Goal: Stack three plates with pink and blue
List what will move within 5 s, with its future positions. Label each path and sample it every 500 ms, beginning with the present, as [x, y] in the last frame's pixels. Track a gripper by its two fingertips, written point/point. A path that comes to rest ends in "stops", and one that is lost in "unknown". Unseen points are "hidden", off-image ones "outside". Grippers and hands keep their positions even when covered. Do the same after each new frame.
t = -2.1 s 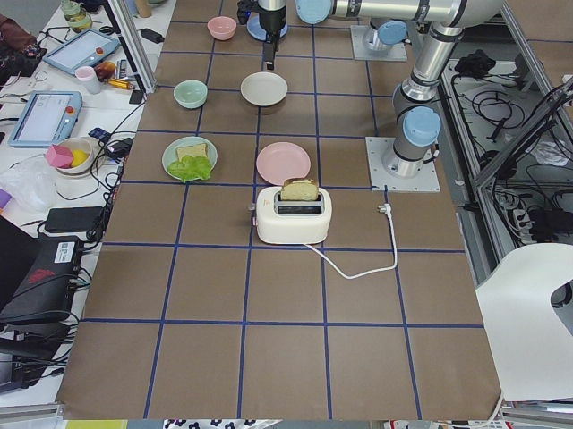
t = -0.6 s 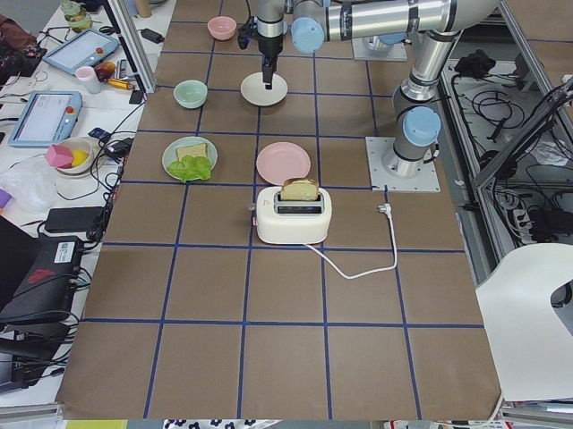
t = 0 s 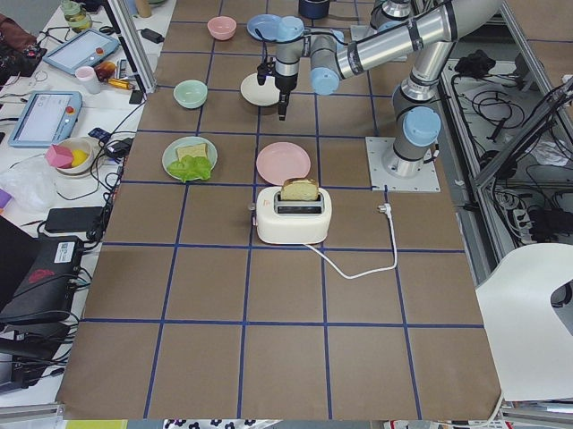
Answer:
pink plate: [283, 164] [283, 164] [283, 164] [283, 164] [283, 164] [279, 164] [271, 149] [260, 125] [250, 101] [253, 89] [258, 81]
robot's left gripper: [282, 119]/[285, 105] [289, 134]/[291, 124] [289, 139]/[290, 132] [287, 145]/[289, 139] [286, 148]/[288, 142] [284, 149]/[286, 145] [280, 143]/[280, 143] [268, 122]/[269, 121] [262, 90]/[263, 90] [270, 76]/[271, 76] [276, 65]/[277, 65]
robot's right gripper: outside outside outside outside outside outside outside outside outside outside [264, 2]/outside

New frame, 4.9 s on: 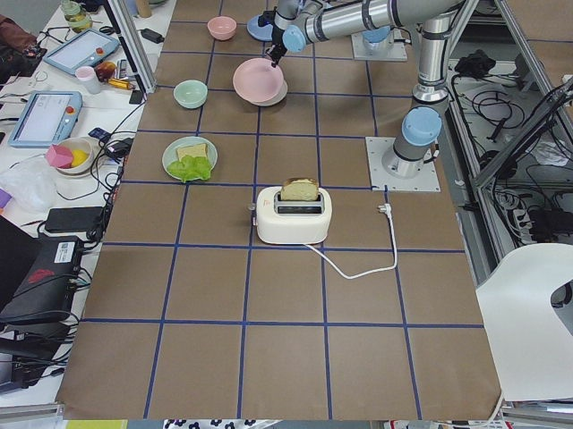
blue plate: [267, 28] [267, 28] [267, 28] [267, 28] [267, 28] [269, 27] [269, 34] [268, 46] [266, 57] [266, 67] [266, 76]
robot's left gripper: [276, 66]/[276, 65] [281, 69]/[282, 69] [282, 74]/[283, 73] [278, 71]/[284, 68] [268, 49]/[283, 42] [256, 39]/[272, 31] [245, 41]/[259, 31] [244, 44]/[251, 30] [244, 45]/[249, 29] [246, 50]/[252, 32] [252, 54]/[261, 36]
robot's right gripper: [263, 1]/outside [268, 13]/[266, 3] [268, 19]/[266, 9] [267, 19]/[266, 11] [269, 19]/[268, 16] [269, 17]/[269, 16] [264, 13]/[264, 13] [261, 29]/[261, 29] [266, 44]/[266, 44] [269, 57]/[269, 56] [268, 69]/[268, 69]

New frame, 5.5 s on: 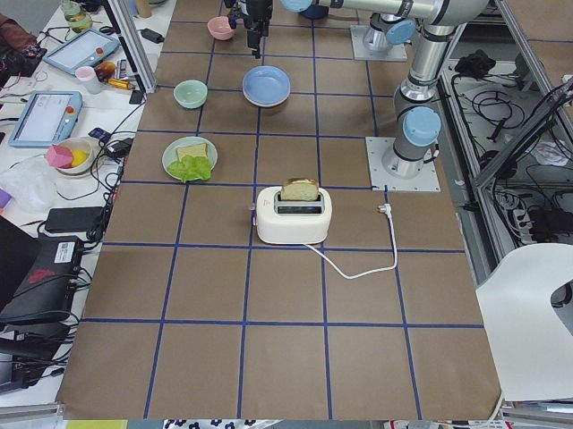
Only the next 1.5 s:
robot's left gripper: [256, 56]/[265, 37] [262, 62]/[269, 45] [272, 62]/[274, 44] [275, 59]/[277, 41]
robot's right gripper: [260, 58]/[260, 51] [256, 16]/[257, 4] outside outside

